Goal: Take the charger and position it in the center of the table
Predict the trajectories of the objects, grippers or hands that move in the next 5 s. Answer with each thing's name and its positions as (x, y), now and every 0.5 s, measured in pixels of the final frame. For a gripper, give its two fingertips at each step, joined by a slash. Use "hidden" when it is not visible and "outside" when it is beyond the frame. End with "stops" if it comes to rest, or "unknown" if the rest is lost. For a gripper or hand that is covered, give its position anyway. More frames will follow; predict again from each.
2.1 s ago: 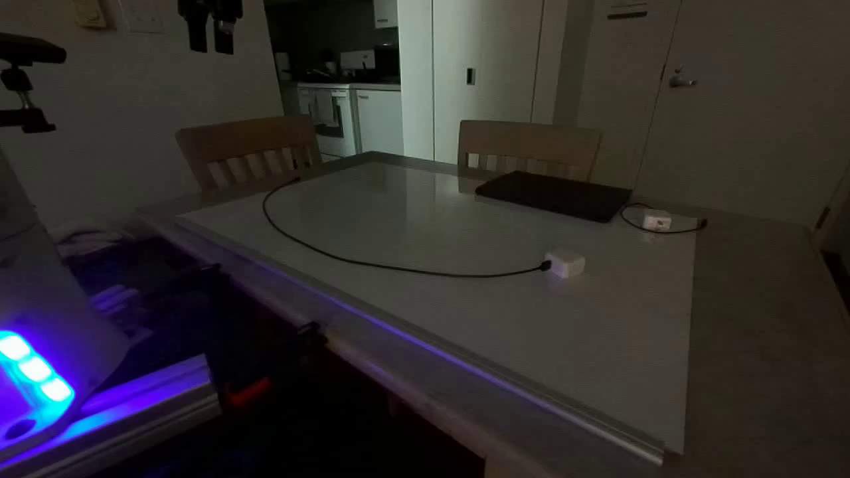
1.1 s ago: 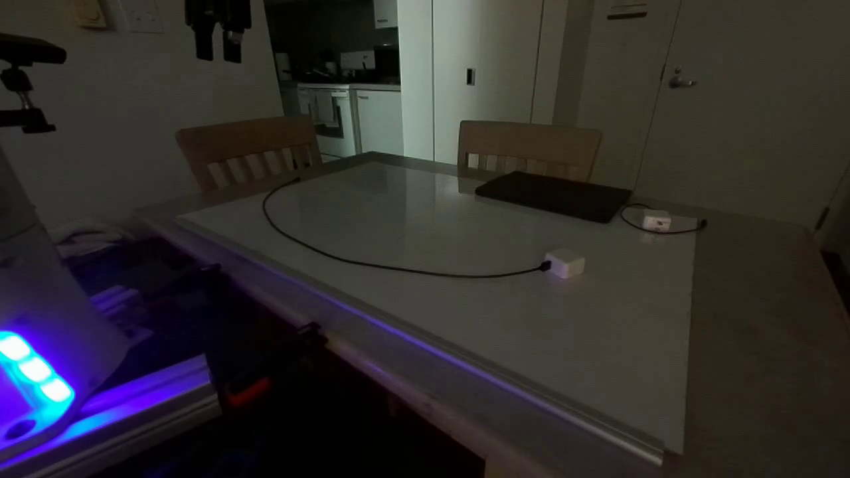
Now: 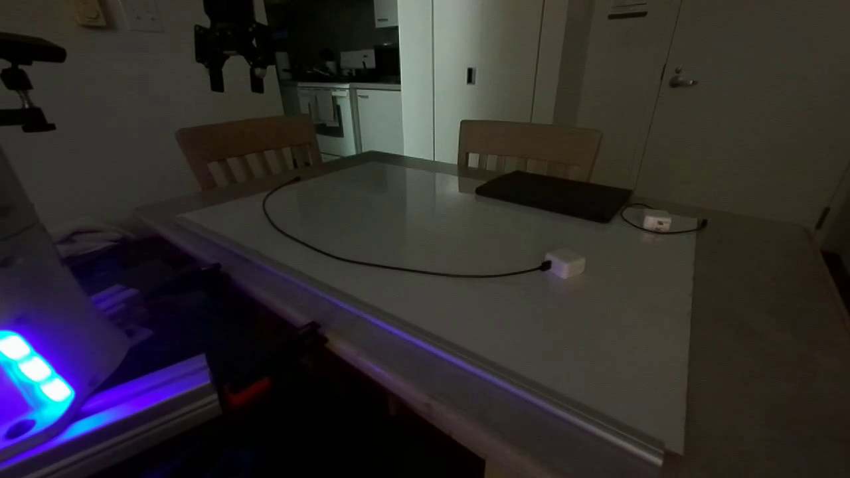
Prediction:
gripper: (259, 92)/(222, 91) (261, 108)/(222, 106) (270, 113)/(230, 109) (279, 109)/(239, 106) (281, 114)/(243, 111) (289, 126)/(251, 126) (290, 131)/(253, 130) (285, 136)/(254, 135) (287, 146)/(261, 145) (291, 161)/(267, 159) (297, 170)/(270, 167)

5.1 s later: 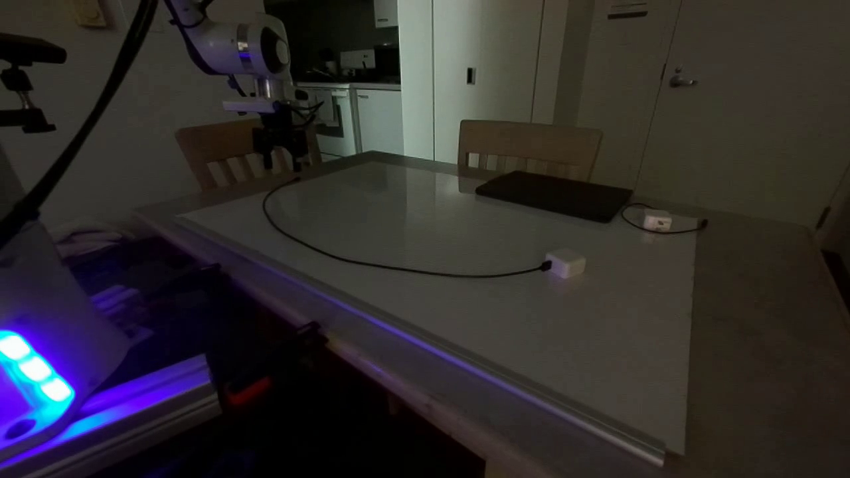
gripper: (298, 171)/(271, 168) (291, 171)/(264, 169) (285, 177)/(257, 174) (286, 180)/(258, 177) (290, 173)/(263, 171) (304, 172)/(276, 171) (313, 170)/(285, 169) (307, 173)/(278, 168) (305, 179)/(276, 174) (304, 179)/(282, 176) (298, 179)/(292, 178)

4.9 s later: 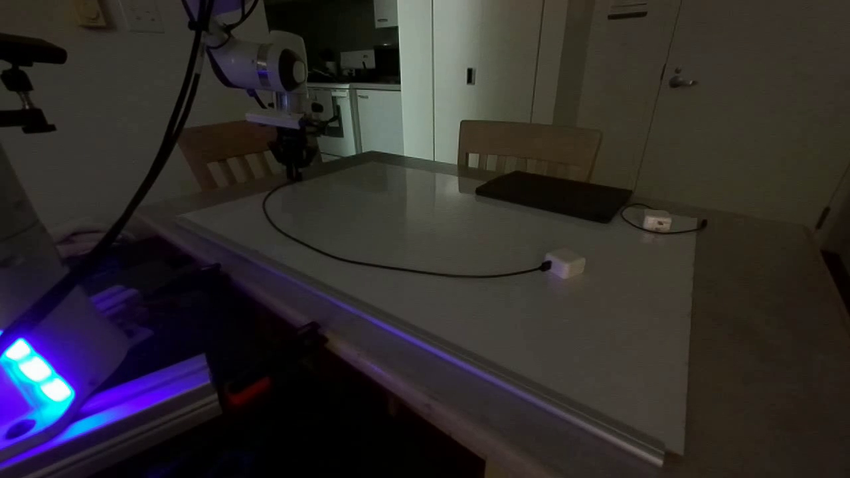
gripper: (299, 179)/(291, 177) (292, 178)/(290, 178) (290, 167)/(289, 166) (296, 160)/(294, 160) (305, 162)/(303, 162) (337, 164)/(337, 164) (348, 173)/(348, 172) (362, 174)/(363, 174) (382, 186)/(383, 186) (386, 198)/(388, 198) (388, 197)/(390, 197)

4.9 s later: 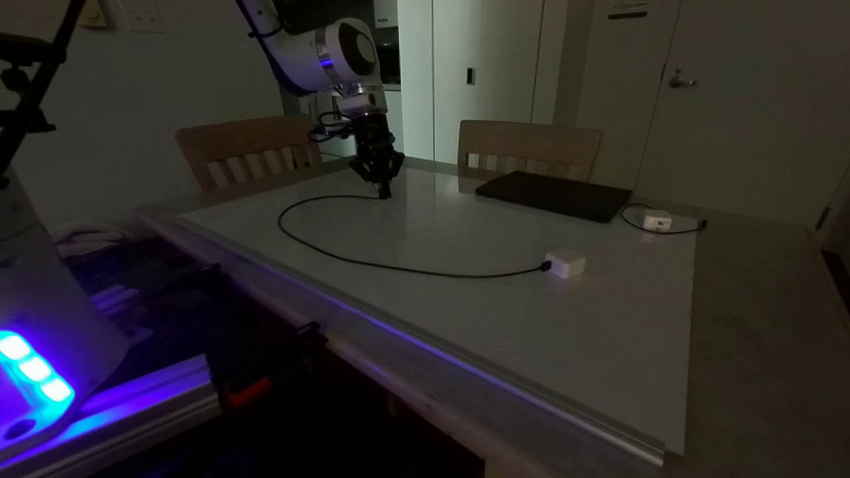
black charging cable: (377, 266) (385, 267) (391, 267) stops
gripper: (385, 197)/(387, 197) (401, 199)/(403, 198) (419, 209)/(421, 208) (398, 221)/(401, 221) (407, 217)/(410, 217) (399, 221)/(402, 222) (378, 199)/(380, 200) (388, 204)/(389, 205) (393, 228)/(394, 230) (377, 237)/(379, 240) (365, 227)/(381, 241)

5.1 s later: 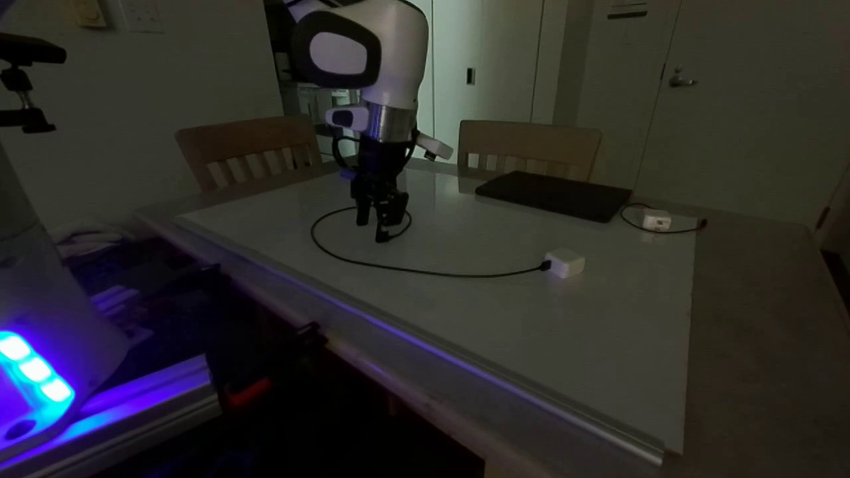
gripper: (364, 226)/(382, 240) (365, 210)/(398, 225) (405, 202)/(442, 213) (410, 203)/(447, 213) (448, 209)/(484, 220) (494, 197)/(534, 208) (521, 212)/(567, 224) (527, 220)/(574, 230) (532, 231)/(581, 248) (532, 234)/(578, 264) (530, 239)/(578, 268)

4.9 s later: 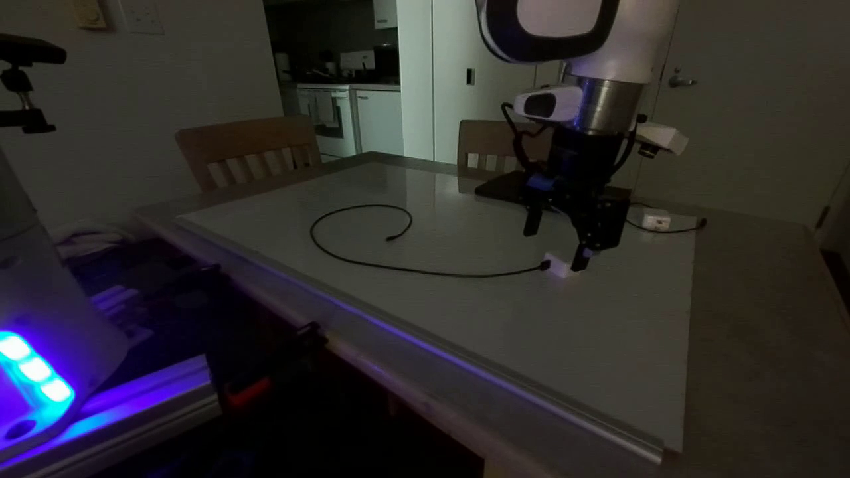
gripper: (532, 238)/(579, 269) (524, 236)/(570, 261) (532, 232)/(579, 255) (545, 236)/(594, 257) (551, 234)/(597, 256) (557, 231)/(604, 253) (547, 249)/(593, 273) (539, 273)/(586, 300) (528, 268)/(575, 295) (526, 261)/(574, 284) (528, 260)/(576, 283)

